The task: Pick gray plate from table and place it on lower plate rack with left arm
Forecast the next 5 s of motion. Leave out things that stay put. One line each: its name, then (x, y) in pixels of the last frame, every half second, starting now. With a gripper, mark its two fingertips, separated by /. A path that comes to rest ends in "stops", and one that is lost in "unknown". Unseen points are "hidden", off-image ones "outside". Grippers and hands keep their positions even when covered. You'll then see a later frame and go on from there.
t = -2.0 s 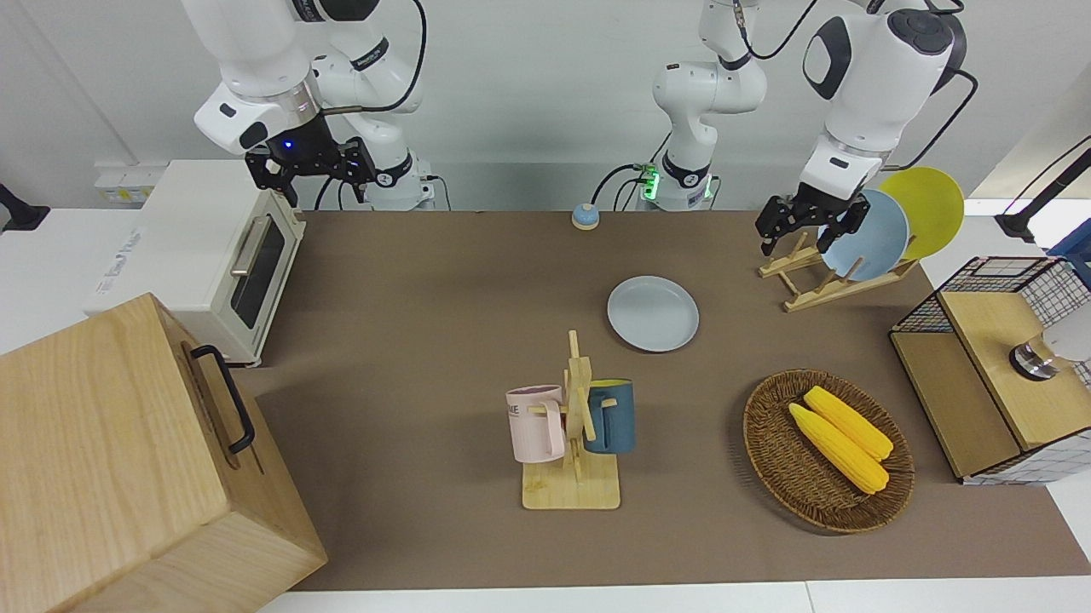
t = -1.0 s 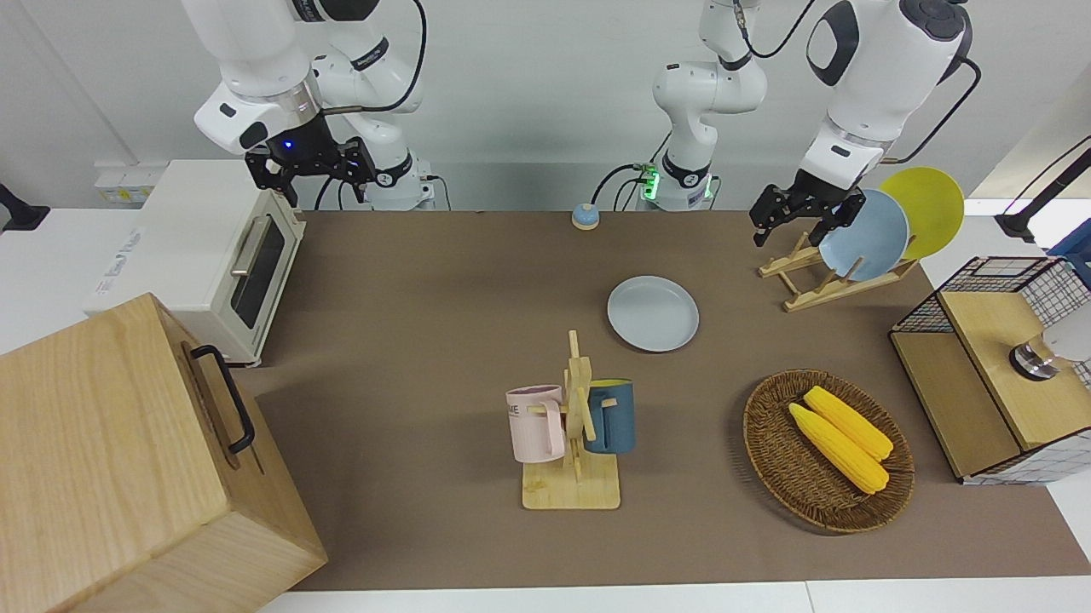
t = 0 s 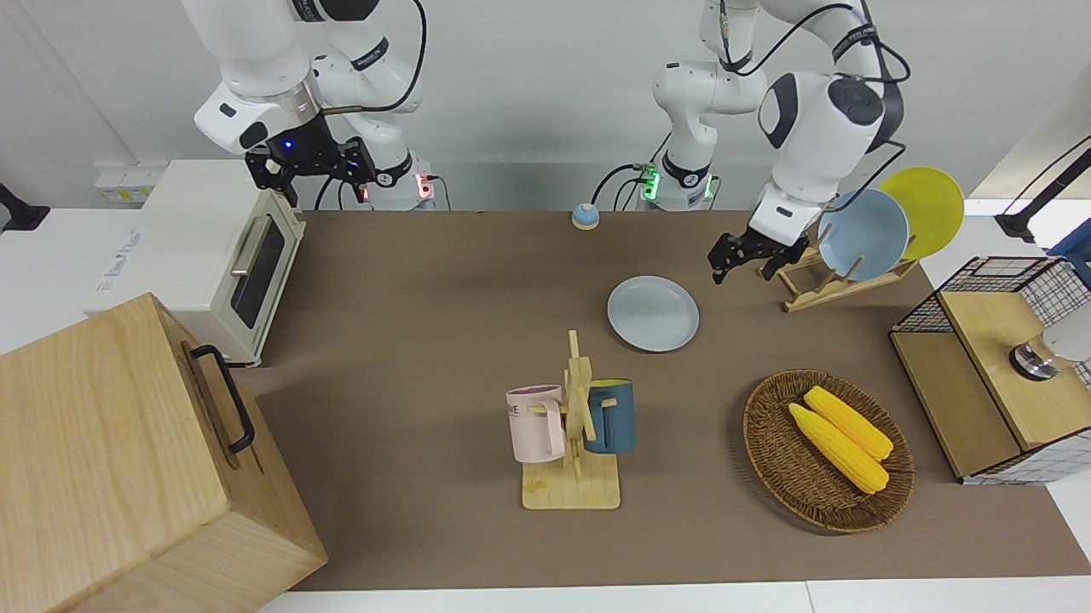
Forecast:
gray plate: (653, 313) (653, 313) (653, 315) (653, 321) (653, 322) (653, 322) (653, 322) (659, 309) (678, 293) (712, 283) (750, 274)
robot's left gripper: (705, 293)/(748, 289) (686, 309)/(727, 304) (681, 316)/(711, 312) (692, 315)/(694, 315) (692, 315)/(693, 315) (693, 316)/(694, 316) (695, 310)/(696, 310) (702, 295)/(703, 295) (725, 277)/(726, 277) (756, 265)/(757, 265) (795, 259)/(797, 258)

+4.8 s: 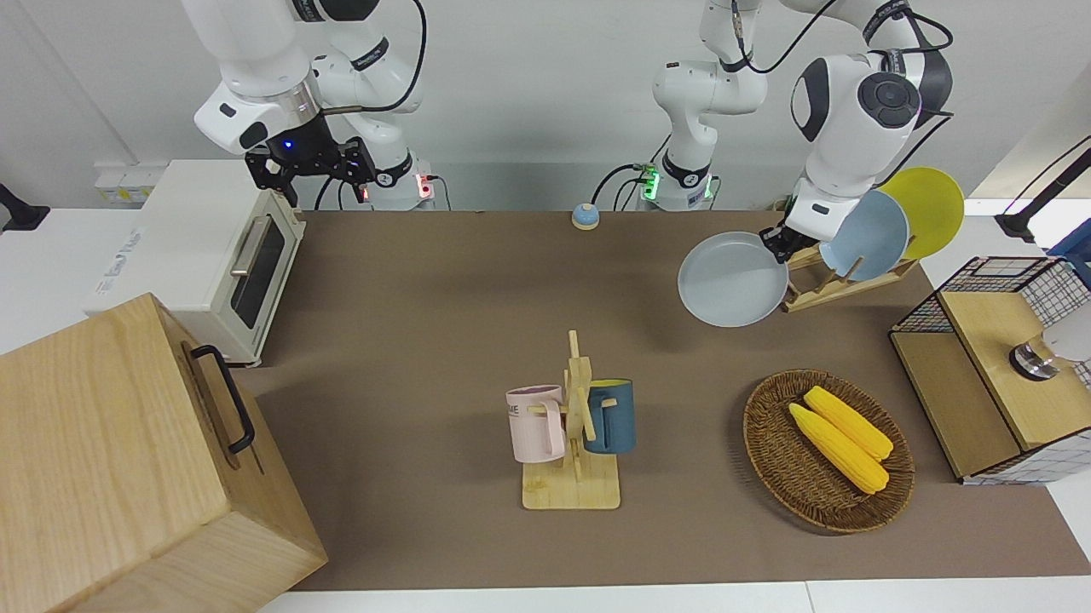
gray plate: (733, 279) (774, 267) (816, 255) (854, 243) (847, 247) (831, 247) (829, 244) (825, 249) stops
robot's left gripper: (780, 259)/(781, 259) (826, 253)/(828, 253) (877, 229)/(879, 228) (900, 219)/(902, 218) (887, 221)/(889, 221) (868, 217)/(870, 216) (867, 211)/(868, 210) (859, 216)/(860, 215) (856, 216)/(858, 215) (857, 217)/(859, 216) (849, 220)/(850, 219)

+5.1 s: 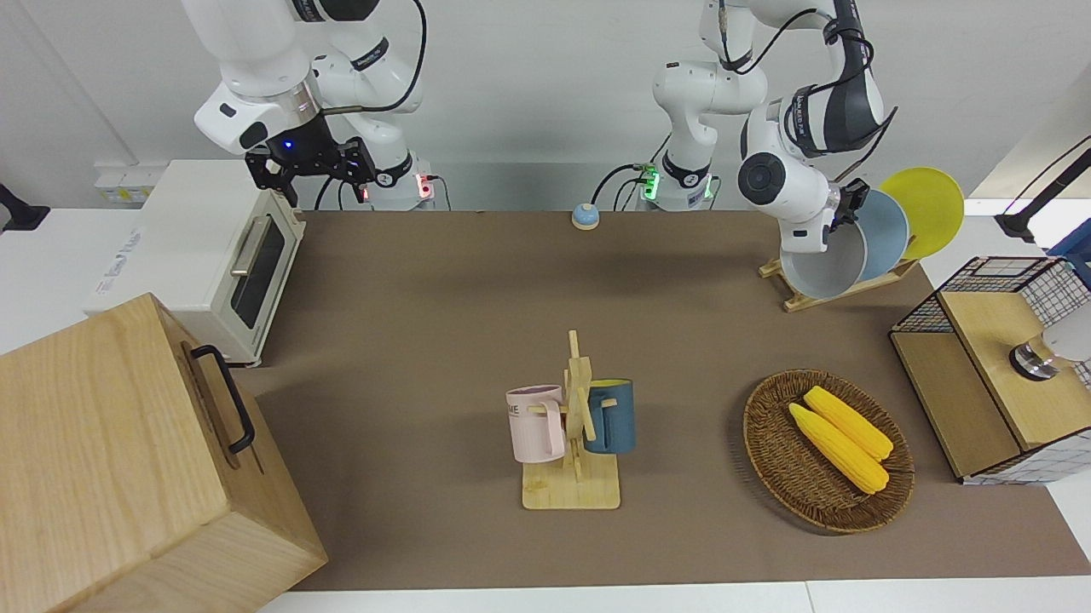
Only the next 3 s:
robot's left gripper: (848, 220)/(849, 219) (844, 223)/(845, 222) (830, 235)/(856, 211) (821, 240)/(861, 207) (800, 240)/(848, 214) (763, 250)/(812, 239) (761, 240)/(812, 237)

